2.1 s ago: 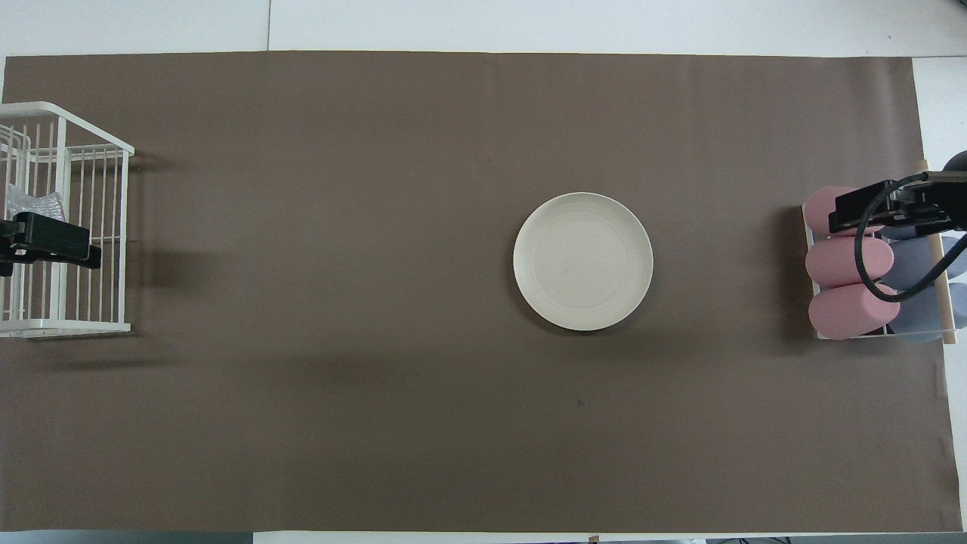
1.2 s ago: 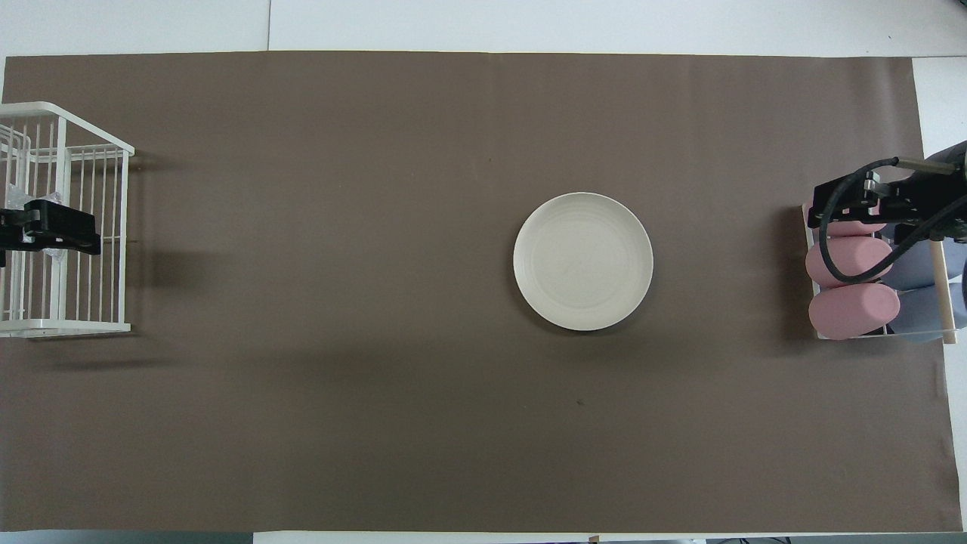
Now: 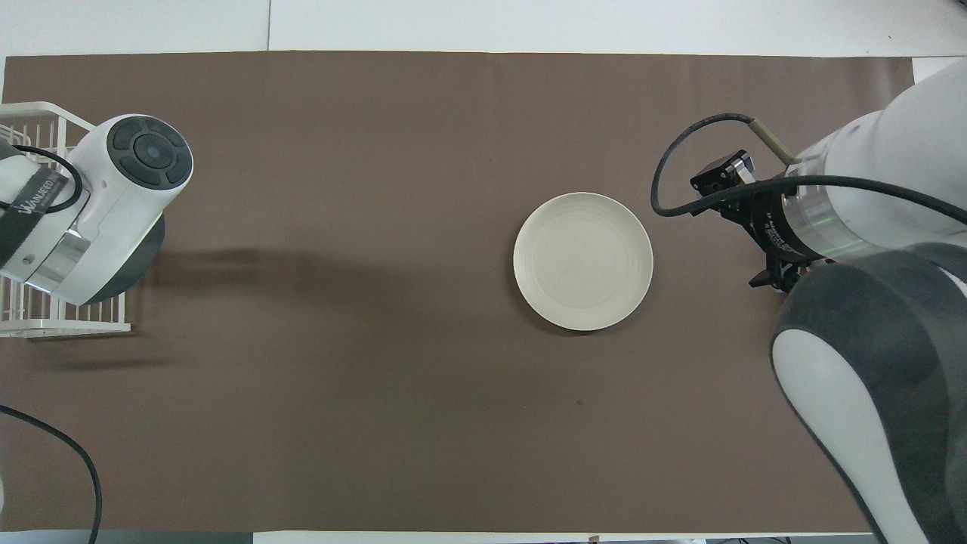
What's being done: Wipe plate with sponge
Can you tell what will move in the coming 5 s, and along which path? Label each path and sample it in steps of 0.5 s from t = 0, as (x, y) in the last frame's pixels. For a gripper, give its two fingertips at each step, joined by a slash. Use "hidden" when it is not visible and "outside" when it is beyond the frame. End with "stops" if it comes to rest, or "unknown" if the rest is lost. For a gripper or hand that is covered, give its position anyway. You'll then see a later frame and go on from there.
silver mesh sponge: hidden hidden hidden hidden hidden (93, 224) (187, 221) (248, 239) (327, 287) (370, 303) (383, 309)
robot's left gripper: (105, 212)/(24, 211) (93, 214)/(11, 214) (73, 217)/(30, 218) (51, 216)/(46, 217) (23, 196)/(18, 197) (106, 206)/(102, 207) (173, 196)/(170, 198) (237, 222)/(236, 225) (304, 280)/(304, 282) (355, 291)/(356, 293) (365, 296)/(366, 297)
robot's right gripper: (752, 275)/(698, 211) (674, 280)/(636, 207) (589, 260)/(563, 185) (541, 279)/(518, 203) (531, 287)/(508, 211) (527, 291)/(503, 215) (514, 300)/(492, 224) (497, 304)/(480, 227) (444, 323)/(435, 246) (398, 337)/(398, 259) (396, 345)/(396, 271)

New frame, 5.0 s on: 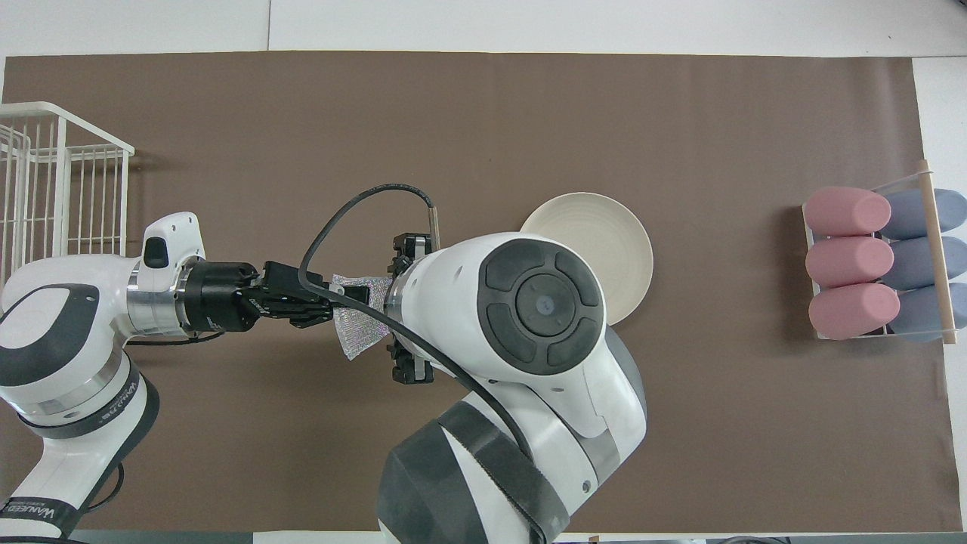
silver mesh sponge: (384, 310) (384, 309) (391, 306) (439, 288) (521, 260) (542, 278) (558, 274) (580, 266) (577, 268) (558, 275) (580, 266)
robot's left gripper: (365, 296)/(366, 297) (365, 296)/(366, 298) (363, 292)/(368, 304) (348, 283)/(363, 313) (354, 291)/(359, 317) (346, 311)/(328, 324) (311, 322)/(274, 321) (300, 317)/(261, 315) (299, 309)/(258, 313) stops
robot's right gripper: (396, 344)/(396, 272) (395, 317)/(394, 295) (396, 312)/(396, 302) (478, 267)/(476, 258) (538, 248)/(536, 240) (560, 272)/(557, 266) (568, 271)/(565, 265) (598, 256)/(595, 250) (602, 255)/(598, 249) (562, 269)/(559, 263) (605, 251)/(602, 245)

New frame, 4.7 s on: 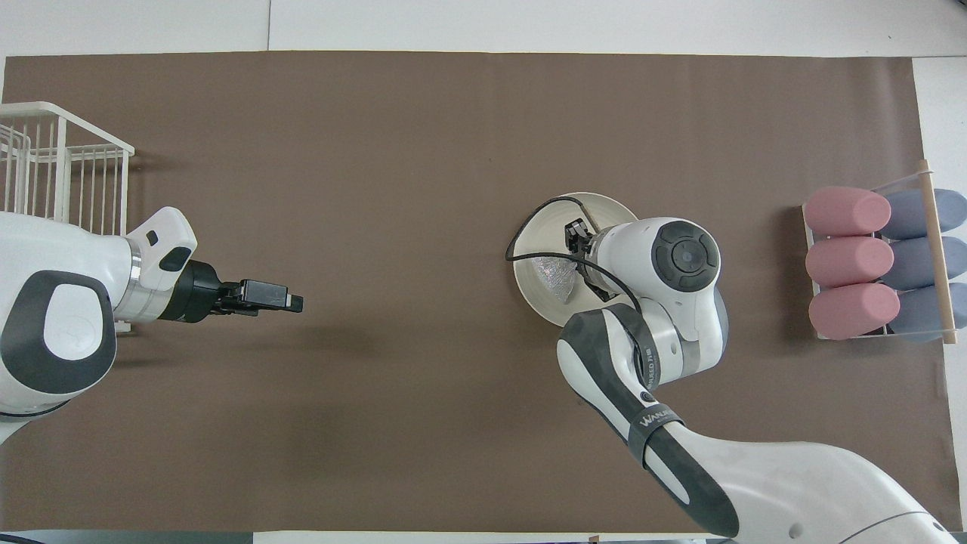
silver mesh sponge: (561, 274) (590, 262) (556, 276) (543, 262) (526, 251) (491, 271) (466, 303) (461, 305) stops
robot's left gripper: (298, 303)/(257, 308) (297, 301)/(256, 306) (297, 300)/(256, 305) (297, 299)/(256, 304) (301, 293)/(263, 302) (331, 284)/(313, 303) (360, 277)/(358, 301) (422, 292)/(414, 313) (444, 299)/(436, 314) (451, 310)/(450, 311) (448, 309)/(448, 311)
robot's right gripper: (574, 263)/(571, 257) (607, 250)/(603, 245) (571, 266)/(567, 260) (561, 269)/(558, 263) (540, 239)/(538, 231) (497, 262)/(495, 253) (476, 305)/(473, 296) (474, 299)/(472, 290) (475, 299)/(472, 290) (475, 299)/(473, 289) (479, 307)/(467, 265)

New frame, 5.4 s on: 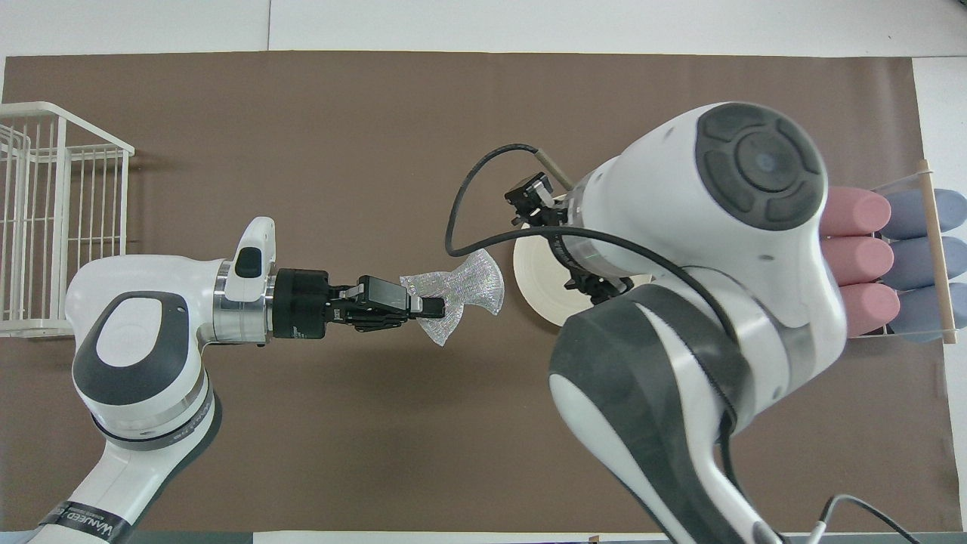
silver mesh sponge: (453, 295) (414, 293) (386, 300) (359, 300) (322, 302) hidden hidden hidden hidden hidden hidden
robot's left gripper: (440, 306)/(439, 307) (401, 304)/(400, 305) (378, 313)/(376, 314) (349, 310)/(347, 311) (326, 309)/(322, 310) (249, 301)/(244, 302) (121, 285)/(115, 285) (18, 248)/(12, 248) (6, 225)/(1, 224) (28, 217)/(23, 216) (49, 227)/(44, 227)
robot's right gripper: (570, 278)/(523, 220) (731, 221)/(666, 189) (817, 241)/(749, 230) (860, 228)/(787, 230) (870, 228)/(798, 231) (898, 220)/(820, 223) (917, 208)/(835, 210) (922, 208)/(840, 209) stops

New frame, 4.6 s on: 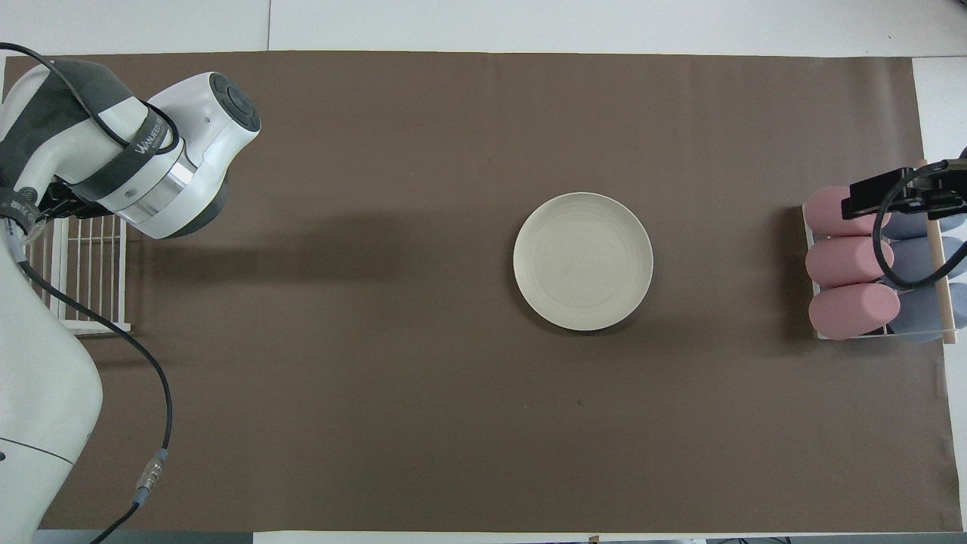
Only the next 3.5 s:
silver mesh sponge: hidden hidden (49, 226) (41, 227) (39, 230) (36, 230) (33, 217) (32, 206)
robot's left gripper: (30, 219)/(25, 218) (49, 227)/(44, 227) (66, 223)/(26, 224) (83, 219)/(8, 221) (69, 211)/outside (55, 220)/outside (72, 235)/outside (115, 249)/(36, 265)

